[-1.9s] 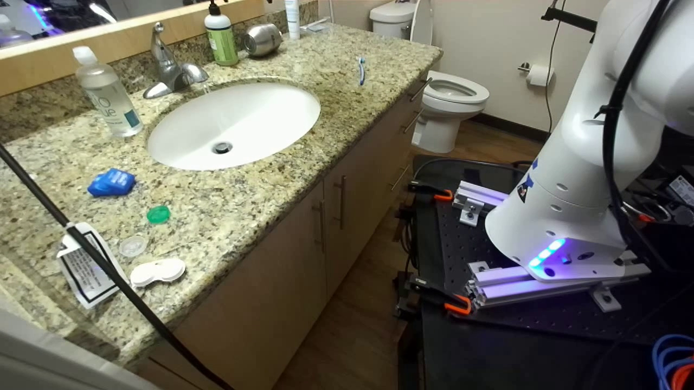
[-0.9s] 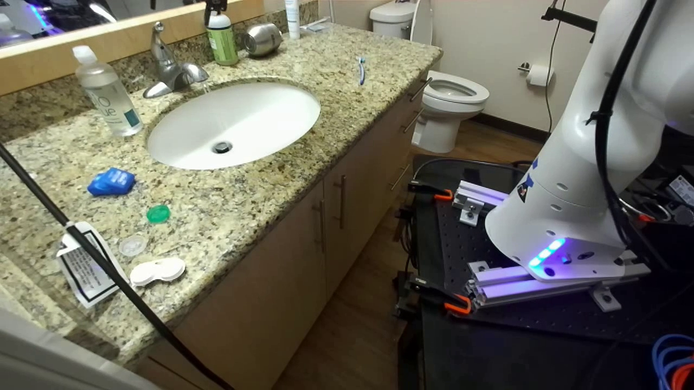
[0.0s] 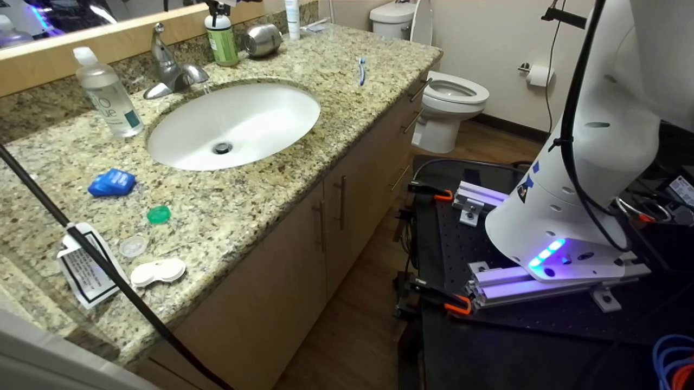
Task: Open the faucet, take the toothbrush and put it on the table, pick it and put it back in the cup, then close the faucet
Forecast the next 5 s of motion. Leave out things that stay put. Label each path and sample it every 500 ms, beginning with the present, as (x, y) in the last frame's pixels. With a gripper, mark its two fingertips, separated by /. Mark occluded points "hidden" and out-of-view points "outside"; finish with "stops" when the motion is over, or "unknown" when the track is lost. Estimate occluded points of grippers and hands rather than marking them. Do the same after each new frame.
gripper: (211, 21)/(168, 8) (206, 34)/(162, 21) (206, 34)/(162, 22) (222, 48)/(179, 43) (230, 61)/(190, 59) (227, 39)/(187, 35) (226, 39)/(185, 35) (222, 45)/(180, 43) (212, 35)/(168, 29) (202, 30)/(156, 22) (215, 43)/(172, 39)

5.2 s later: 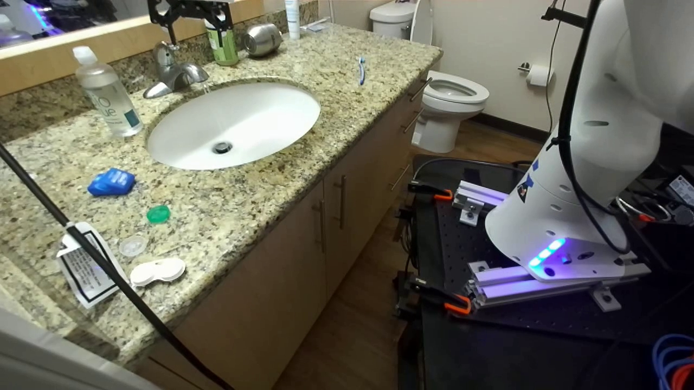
gripper: (219, 44)/(177, 42) (233, 54)/(194, 59) (231, 50)/(192, 54) (212, 25)/(168, 24) (217, 37)/(175, 38) (244, 50)/(207, 59) (234, 28)/(196, 34) (217, 18)/(175, 21) (217, 22)/(175, 25) (217, 38)/(176, 41) (223, 37)/(184, 43)

